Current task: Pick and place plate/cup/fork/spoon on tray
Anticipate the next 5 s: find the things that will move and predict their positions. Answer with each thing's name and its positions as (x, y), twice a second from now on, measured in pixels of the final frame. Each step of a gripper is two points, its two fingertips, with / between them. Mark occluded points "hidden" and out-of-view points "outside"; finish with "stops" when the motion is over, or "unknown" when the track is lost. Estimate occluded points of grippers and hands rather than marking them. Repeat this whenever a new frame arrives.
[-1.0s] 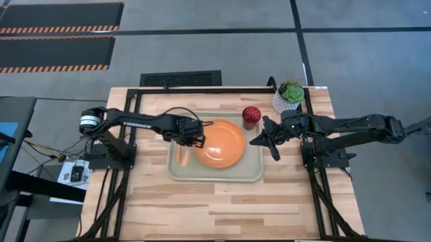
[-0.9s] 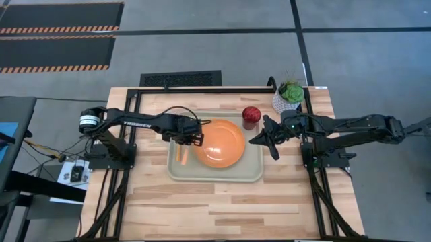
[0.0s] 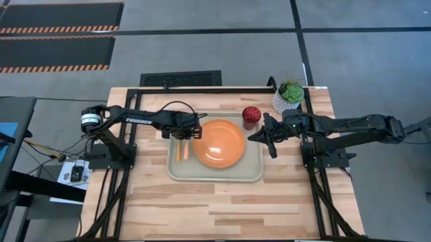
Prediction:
robot's left gripper: (188, 136)/(188, 136) (190, 138)/(190, 138) (190, 138)/(190, 138) (189, 140)/(190, 140) (189, 138)/(193, 139) (186, 138)/(189, 138) (188, 121)/(189, 122) (184, 105)/(184, 105) (181, 113)/(181, 113) (181, 108)/(181, 108) (184, 112)/(184, 112)
robot's right gripper: (249, 139)/(249, 139) (248, 136)/(248, 136) (248, 136)/(248, 136) (248, 136)/(248, 136) (248, 136)/(248, 136) (248, 136)/(248, 136) (248, 135)/(248, 135) (252, 123)/(252, 123) stops

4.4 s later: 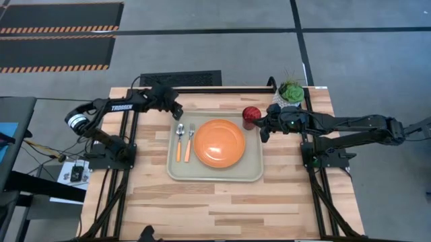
robot's left gripper: (182, 107)/(182, 107) (183, 111)/(183, 111) (184, 114)/(184, 114) (183, 112)/(183, 112) (177, 118)/(177, 118) (183, 129)/(183, 129) (179, 135)/(179, 135) (176, 145)/(176, 145) (169, 148)/(169, 148) (170, 134)/(170, 134) (170, 133)/(170, 133)
robot's right gripper: (252, 121)/(252, 121) (252, 121)/(252, 121) (252, 121)/(252, 121) (250, 125)/(250, 125) (248, 126)/(248, 126) (252, 134)/(252, 134) (264, 133)/(264, 133) (269, 138)/(269, 138) (269, 140)/(269, 140) (267, 132)/(268, 132) (267, 132)/(268, 131)

